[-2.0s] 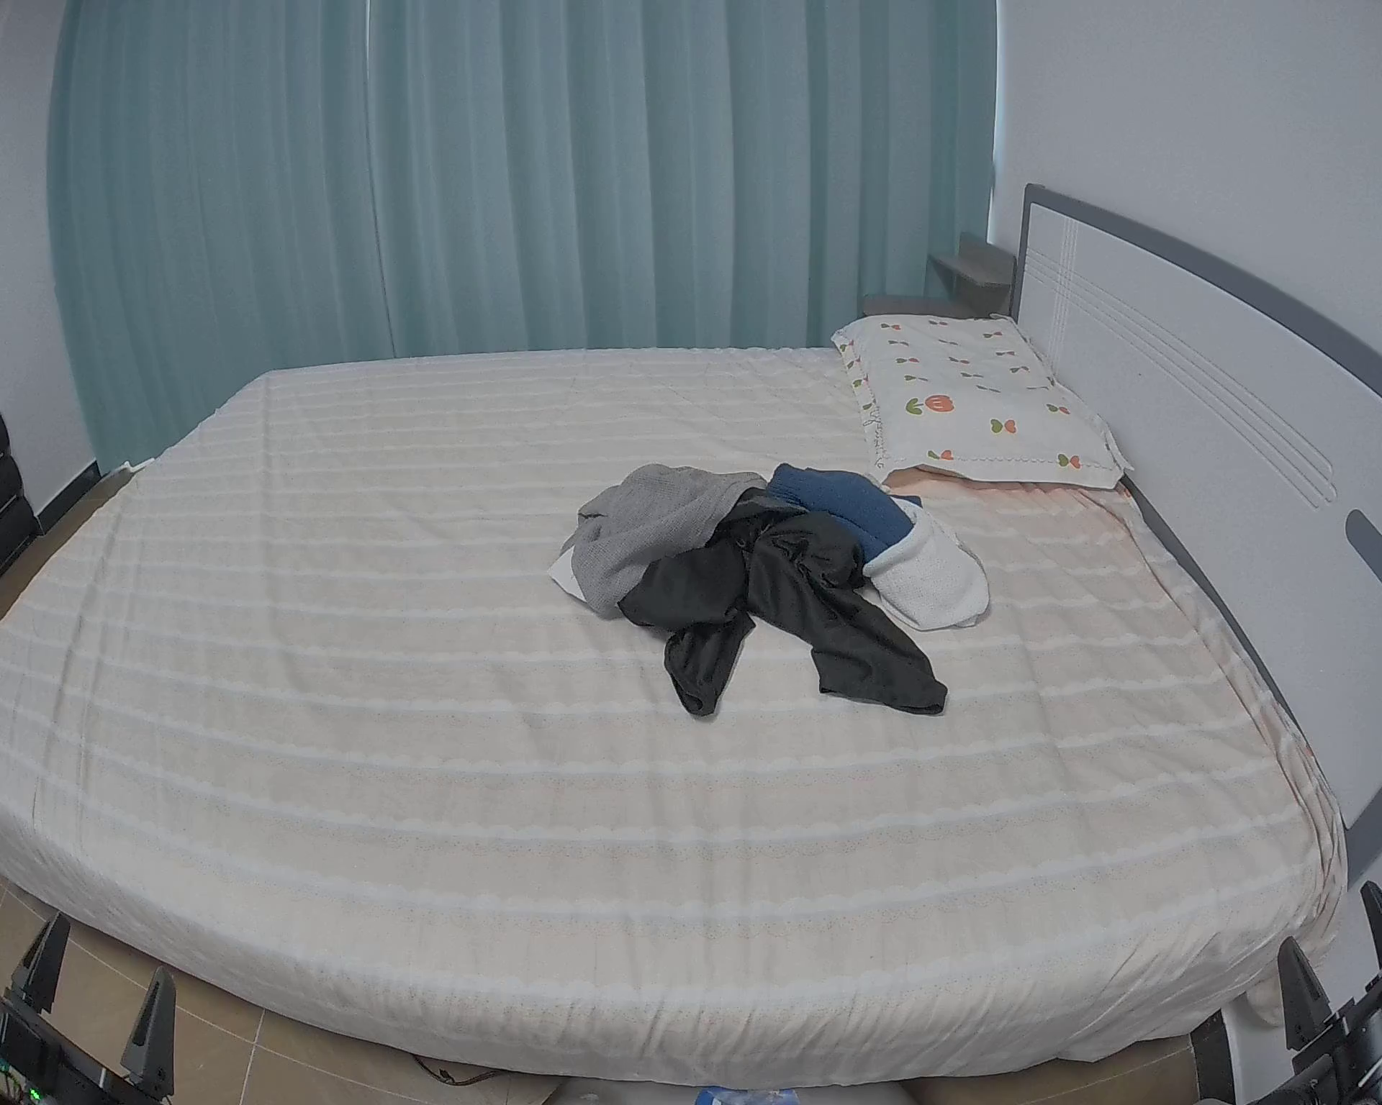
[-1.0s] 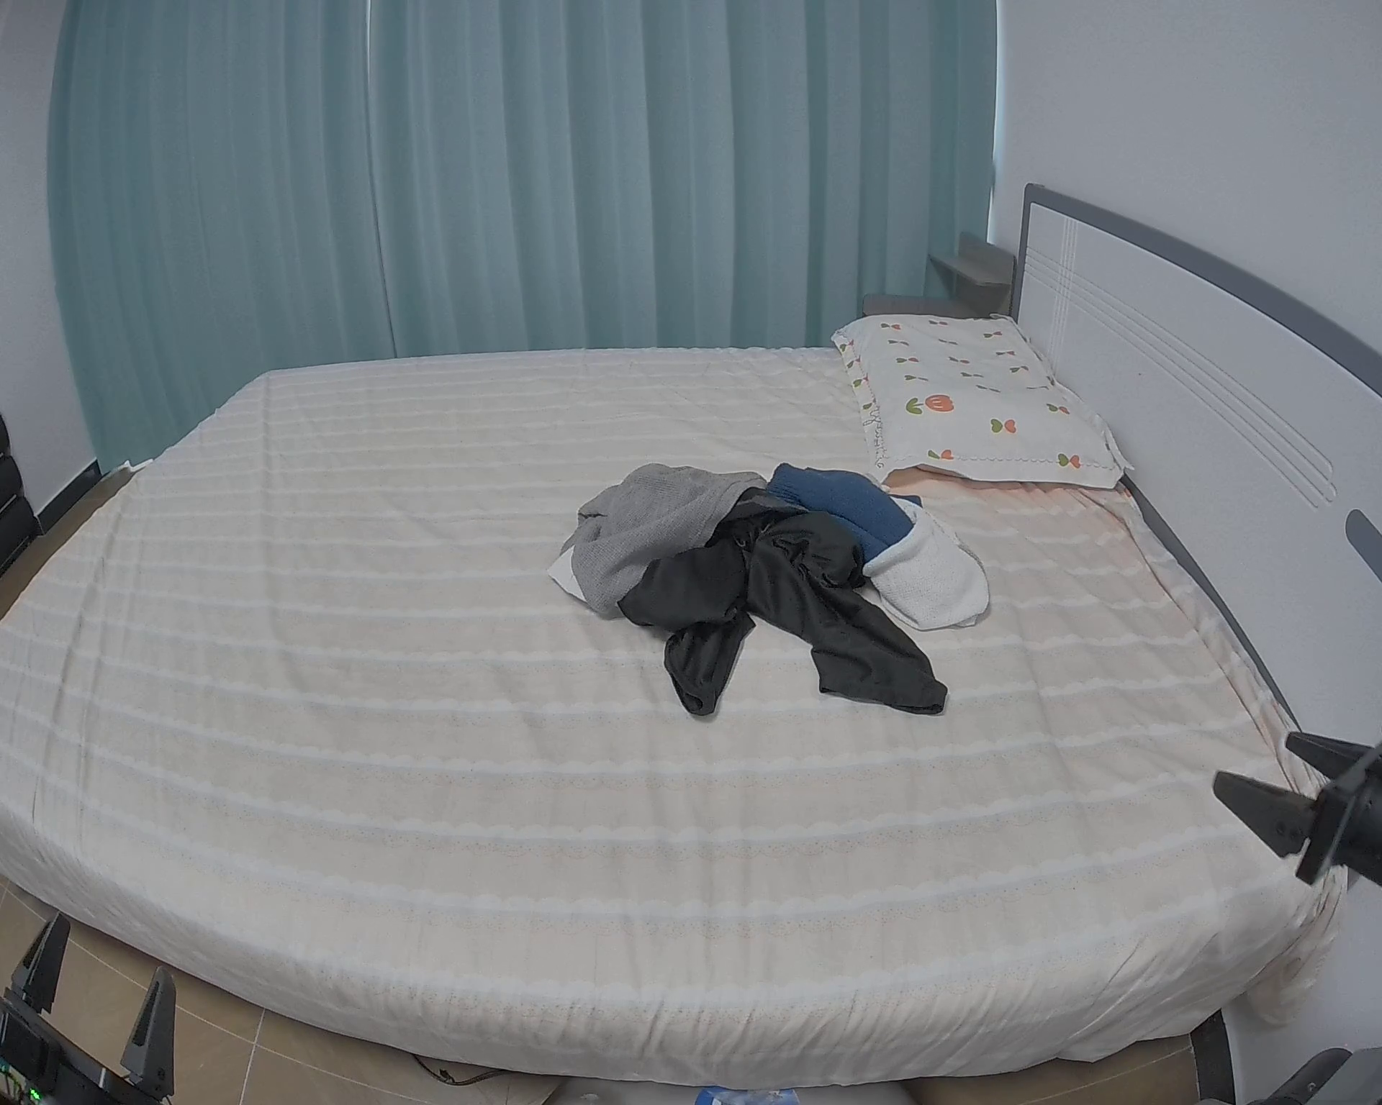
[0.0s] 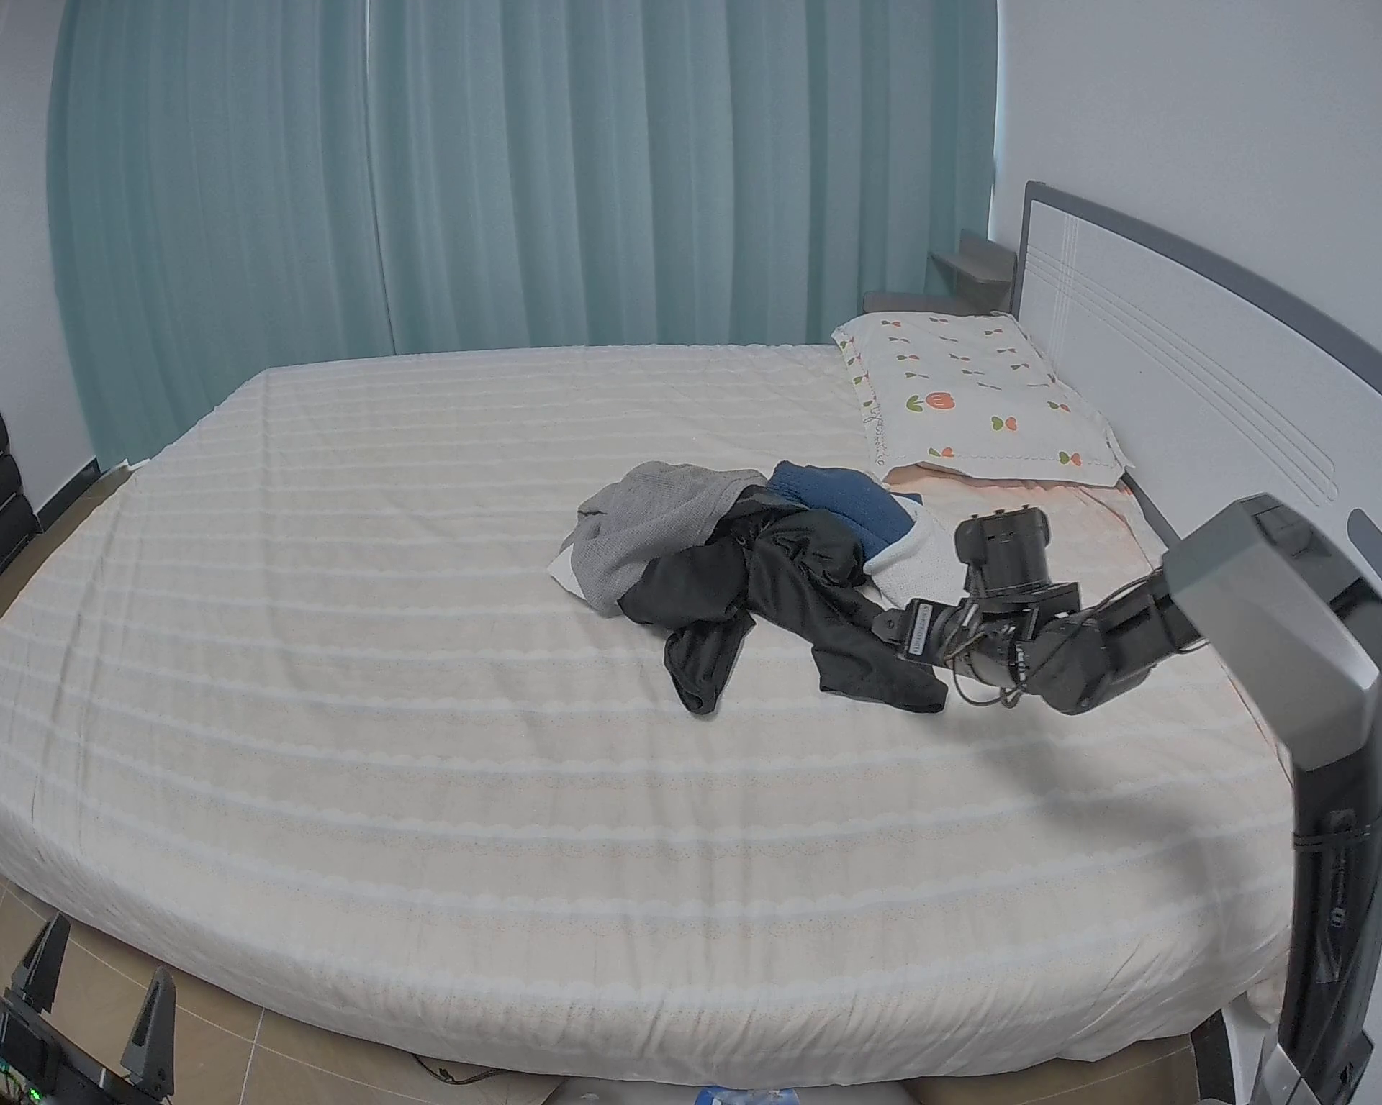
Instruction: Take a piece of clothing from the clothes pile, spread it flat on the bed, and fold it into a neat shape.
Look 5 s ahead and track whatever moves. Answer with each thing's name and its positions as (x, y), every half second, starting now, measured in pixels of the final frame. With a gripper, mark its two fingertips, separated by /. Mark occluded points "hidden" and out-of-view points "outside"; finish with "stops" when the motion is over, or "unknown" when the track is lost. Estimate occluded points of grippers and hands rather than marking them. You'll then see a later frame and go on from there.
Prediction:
black garment: (782, 604) (782, 604) (782, 604) (813, 615) (851, 629) (890, 643) (904, 659) (900, 649) (884, 618) (874, 603) (872, 601)
robot's left gripper: (67, 920)/(165, 973) (67, 920)/(165, 973) (67, 920)/(165, 973) (67, 920)/(165, 973) (69, 920)/(167, 974) (38, 891)/(127, 943) (81, 782)/(169, 834) (291, 779)/(395, 819) (531, 784)/(640, 806) (620, 772)/(724, 790) (666, 755)/(763, 768)
robot's right gripper: (875, 617)/(960, 638) (855, 659)/(933, 681) (896, 661)/(902, 663) (905, 675)/(911, 677) (943, 555)/(949, 560) (1056, 437)/(1060, 443) (1053, 437)/(1057, 443) (1028, 377)/(1032, 384) (973, 316)/(978, 324) (955, 300)/(961, 308) (952, 296)/(957, 304)

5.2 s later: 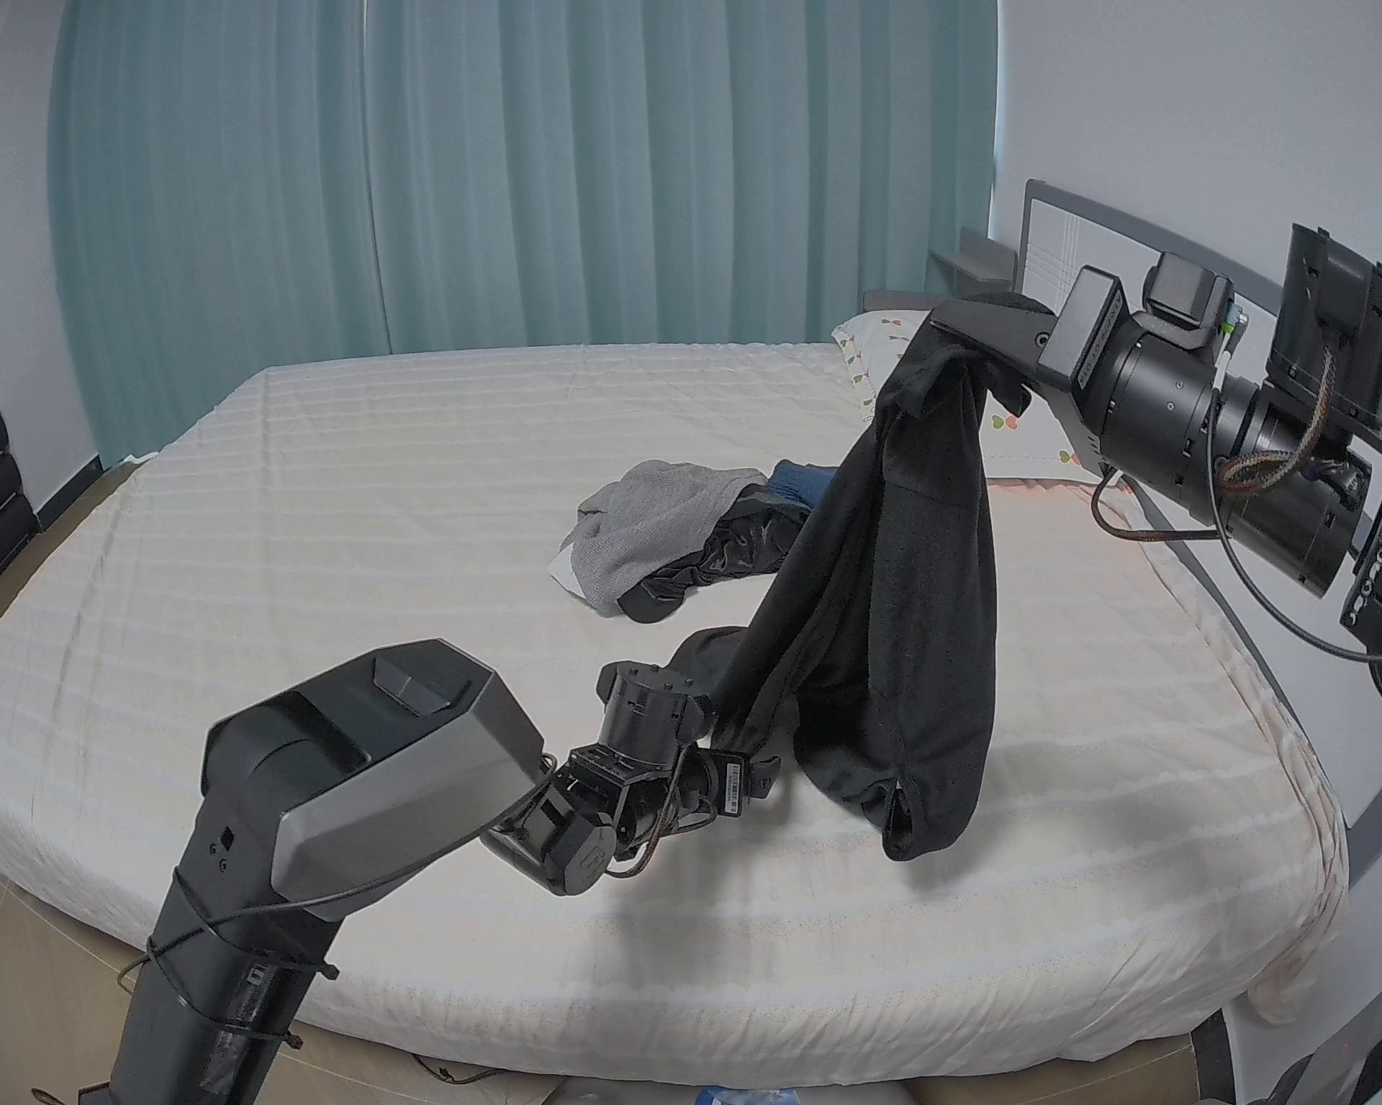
black garment: (872, 600) (877, 626) (837, 664) (798, 701) (781, 732) (777, 746) (774, 726) (794, 709) (790, 705) (778, 704) (763, 699)
robot's left gripper: (674, 746)/(769, 757) (700, 753)/(706, 753) (608, 662)/(615, 661) (548, 565)/(555, 561) (562, 719)/(568, 716) (567, 782)/(574, 779) (562, 746)/(568, 742) (517, 692)/(522, 687) (459, 640)/(464, 634) (434, 612)/(438, 607) (407, 589)/(411, 583)
robot's right gripper: (951, 296)/(957, 304) (960, 358)/(966, 365) (970, 402)/(975, 408) (993, 411)/(997, 418) (956, 600)/(961, 606) (942, 638)/(947, 644) (950, 615)/(955, 620) (952, 573)/(957, 579) (943, 545)/(948, 551) (962, 522)/(967, 527) (967, 484)/(972, 490)

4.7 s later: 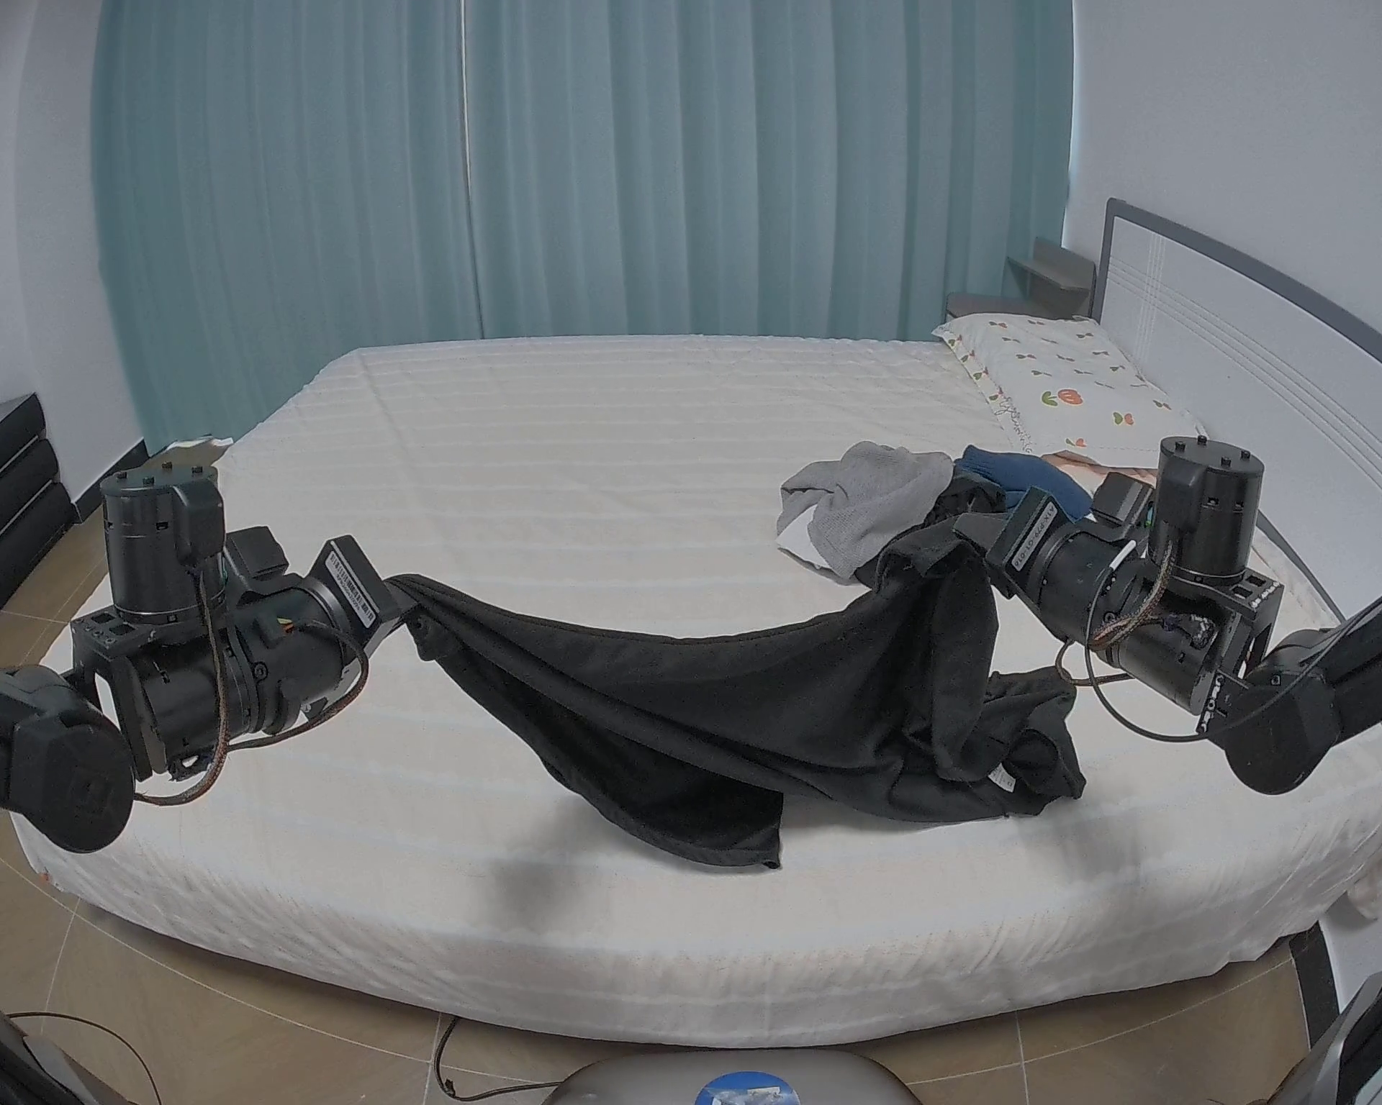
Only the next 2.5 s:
black garment: (773, 704) (756, 696) (735, 688) (745, 707) (761, 733) (770, 675)
robot's left gripper: (422, 598)/(427, 592) (396, 582)/(400, 576) (375, 564)/(379, 558) (398, 593)/(402, 587) (435, 656)/(440, 651) (391, 610)/(396, 604)
robot's right gripper: (968, 510)/(974, 516) (961, 482)/(966, 488) (966, 469)/(971, 475) (995, 511)/(1000, 517) (1059, 562)/(1063, 568) (1219, 463)/(1221, 470)

